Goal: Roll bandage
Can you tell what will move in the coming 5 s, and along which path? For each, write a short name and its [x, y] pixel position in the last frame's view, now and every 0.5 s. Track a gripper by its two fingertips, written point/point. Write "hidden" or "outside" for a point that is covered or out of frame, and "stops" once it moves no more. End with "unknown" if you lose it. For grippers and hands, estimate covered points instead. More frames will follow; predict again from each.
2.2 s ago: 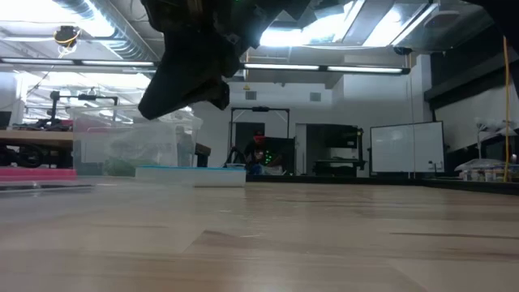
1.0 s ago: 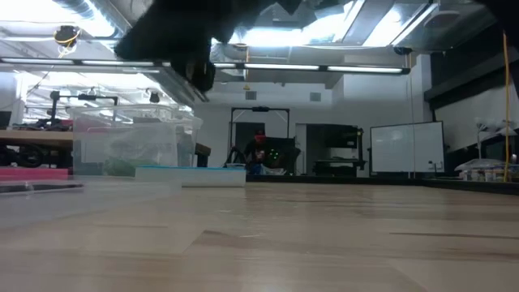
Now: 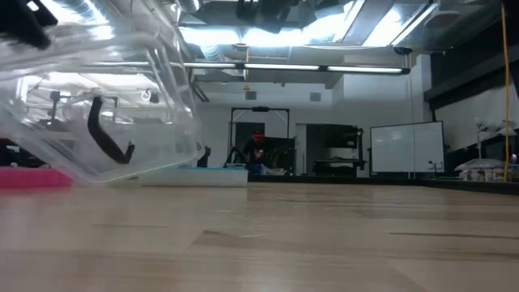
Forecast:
clear plastic lid with black handle: [93, 99] [109, 69] [122, 65] [134, 62] [139, 66] [143, 72] [146, 77] stops
white tray with blue top: [193, 177] [193, 177] [193, 177] [193, 177] [193, 177] [193, 177] [193, 177] [200, 177] [204, 177] stops
robot's left gripper: [45, 46]/[45, 46] outside outside outside outside outside [150, 2]/[150, 2] outside outside outside outside
robot's right gripper: [263, 14]/[262, 16] [324, 47]/[324, 48] [330, 21]/[330, 21] outside [288, 62]/[288, 63] [235, 76]/[235, 77] [217, 62]/[229, 73] [158, 67]/[178, 73] [155, 76]/[177, 80] [158, 78]/[181, 84] [165, 80]/[176, 83]

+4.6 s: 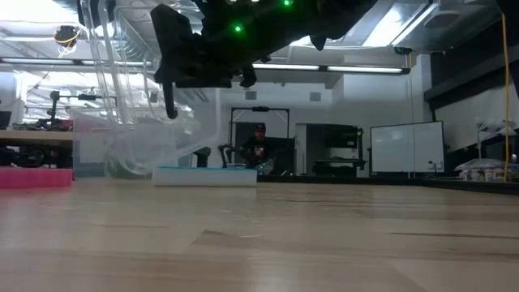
clear plastic lid with black handle: [152, 78] [149, 77] [141, 76] [141, 74] [140, 67] [160, 62] [183, 50] [197, 37] [203, 42] [197, 48] [199, 54]
robot's left gripper: outside outside outside outside outside outside outside [110, 15]/[110, 15] [97, 26]/[98, 26] [102, 47]/[102, 47] [131, 77]/[131, 77]
robot's right gripper: [159, 79]/[180, 84] [166, 81]/[175, 83] [169, 82]/[172, 83] [170, 79]/[173, 79] [172, 80]/[175, 80] [191, 65]/[194, 66] [203, 57]/[205, 58] [213, 39]/[215, 40] [221, 43]/[222, 44] [214, 50]/[216, 51] [214, 51]/[215, 52]

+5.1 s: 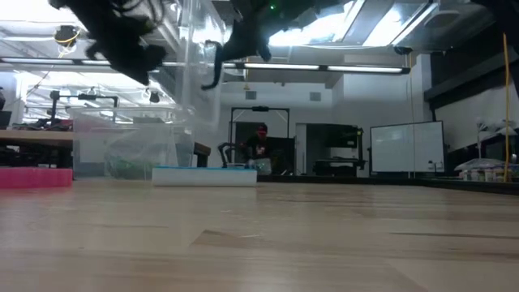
clear plastic lid with black handle: [200, 55] [216, 61] [230, 48] [242, 50] [236, 49] [222, 47] [210, 46] [212, 22] [225, 26] [218, 43] [207, 50]
clear plastic bin: [135, 143] [135, 143] [168, 141] [188, 139] [185, 139] [181, 139] [180, 139] stops
white tray with blue top: [204, 177] [204, 177] [215, 178] [224, 179] stops
robot's left gripper: [144, 81]/[144, 81] [170, 128]/[170, 128] [208, 141]/[209, 141] [232, 113]/[232, 113] [203, 65]/[203, 64] [168, 82]/[168, 82] [157, 94]/[157, 94] [157, 95]/[157, 95] [157, 95]/[157, 95] [157, 95]/[157, 95] [159, 89]/[159, 89]
robot's right gripper: [216, 54]/[217, 55] [235, 64]/[236, 64] [246, 42]/[247, 43] [260, 49]/[261, 50] [251, 42]/[252, 44] [236, 34]/[236, 36] [227, 39]/[228, 41] [234, 9]/[235, 11] [239, 16]/[240, 18] [237, 39]/[238, 41] [226, 38]/[227, 39]

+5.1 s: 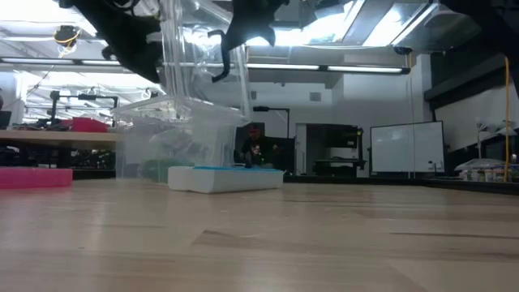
clear plastic lid with black handle: [205, 51] [196, 47] [197, 48] [195, 47] [195, 47] [198, 49] [203, 55] [207, 54] [224, 59] [247, 70] [251, 69]
clear plastic bin: [177, 140] [170, 140] [168, 140] [167, 140] [167, 140] [177, 131] [186, 129] [186, 128] [191, 129] [196, 131] [195, 132]
robot's left gripper: [158, 84]/[158, 84] [141, 57]/[142, 57] [132, 69]/[132, 69] [121, 89]/[121, 89] [117, 97]/[117, 97] [129, 122]/[129, 123] [147, 125]/[147, 125] [150, 95]/[150, 95] [144, 89]/[144, 89] [136, 93]/[136, 93] [129, 104]/[129, 104]
robot's right gripper: [225, 43]/[226, 44] [215, 44]/[216, 45] [215, 44]/[216, 46] [213, 42]/[214, 44] [215, 40]/[216, 42] [216, 40]/[217, 42] [220, 43]/[221, 44] [226, 47]/[227, 49] [240, 48]/[240, 49] [262, 60]/[262, 61] [272, 48]/[273, 49]

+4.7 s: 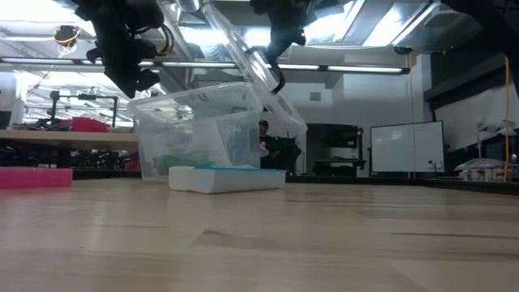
clear plastic lid with black handle: [255, 73] [249, 67] [242, 61] [236, 53] [226, 50] [216, 66] [211, 62] [209, 60] [212, 62] stops
clear plastic bin: [197, 131] [194, 132] [191, 132] [185, 134] [174, 140] [169, 141] [164, 141] [161, 141] [161, 141] [167, 141] [172, 142]
robot's left gripper: [132, 95]/[132, 95] [125, 117]/[125, 117] [127, 119]/[127, 119] [129, 117]/[129, 117] [129, 117]/[129, 117] [130, 117]/[130, 117] [130, 117]/[130, 117] [135, 102]/[135, 102] [122, 107]/[122, 107] [99, 122]/[99, 122] [120, 125]/[120, 125]
robot's right gripper: [267, 61]/[268, 62] [266, 43]/[266, 44] [260, 55]/[261, 56] [251, 49]/[251, 50] [241, 40]/[242, 41] [234, 61]/[234, 62] [226, 54]/[227, 55] stops

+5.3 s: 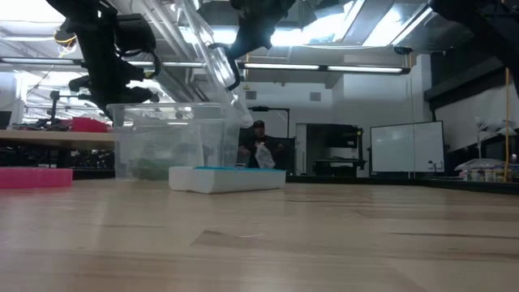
clear plastic lid with black handle: [215, 63] [211, 61] [203, 62] [201, 72] [210, 84] [222, 94] [234, 105] [234, 105] [234, 105] [216, 105] [187, 105]
robot's left gripper: [120, 125]/[120, 125] [120, 125]/[120, 125] [125, 125]/[125, 125] [125, 124]/[125, 124] [121, 107]/[121, 107] [117, 104]/[117, 104] [108, 103]/[108, 103] [104, 106]/[104, 106] stops
robot's right gripper: [229, 56]/[230, 56] [232, 59]/[233, 60] [219, 58]/[220, 58] [214, 59]/[215, 61] [215, 69]/[215, 69] [217, 69]/[217, 69] [275, 71]/[275, 71] [307, 88]/[307, 88] [318, 121]/[318, 121] [286, 116]/[286, 117] [258, 107]/[258, 107]

